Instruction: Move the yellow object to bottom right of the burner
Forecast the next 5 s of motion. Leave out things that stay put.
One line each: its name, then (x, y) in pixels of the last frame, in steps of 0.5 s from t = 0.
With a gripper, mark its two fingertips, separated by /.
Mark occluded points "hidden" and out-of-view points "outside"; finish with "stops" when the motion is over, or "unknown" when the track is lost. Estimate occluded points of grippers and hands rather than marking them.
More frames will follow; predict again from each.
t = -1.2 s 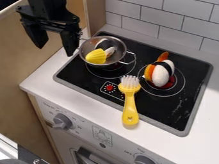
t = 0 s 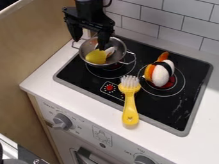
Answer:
yellow toy corn: (96, 56) (96, 56) (96, 56) (96, 56) (97, 57) (98, 53) (94, 46) (96, 57) (110, 80) (130, 96) (147, 108)
black robot gripper: (76, 42)/(102, 50) (77, 45)/(102, 54) (82, 49)/(107, 56) (85, 52)/(109, 60) (88, 57)/(108, 63) (90, 54)/(106, 58) (84, 46)/(102, 50) (85, 56)/(108, 61) (99, 81)/(124, 86) (119, 99)/(143, 102) (137, 112)/(159, 113)

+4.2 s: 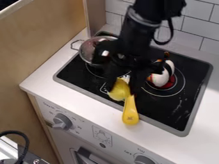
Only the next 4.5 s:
yellow toy corn: (119, 89) (137, 101) (154, 113) (163, 122) (168, 128) (172, 135) (174, 139) (173, 139) (171, 138) (169, 138)
black robot gripper: (108, 91)/(133, 96) (126, 104)/(150, 106) (144, 117)/(166, 117) (154, 126)/(175, 124) (159, 132)/(180, 130) (164, 139)/(184, 135) (159, 136)/(182, 132) (139, 121)/(171, 117) (120, 106)/(159, 103) (104, 94)/(149, 91)

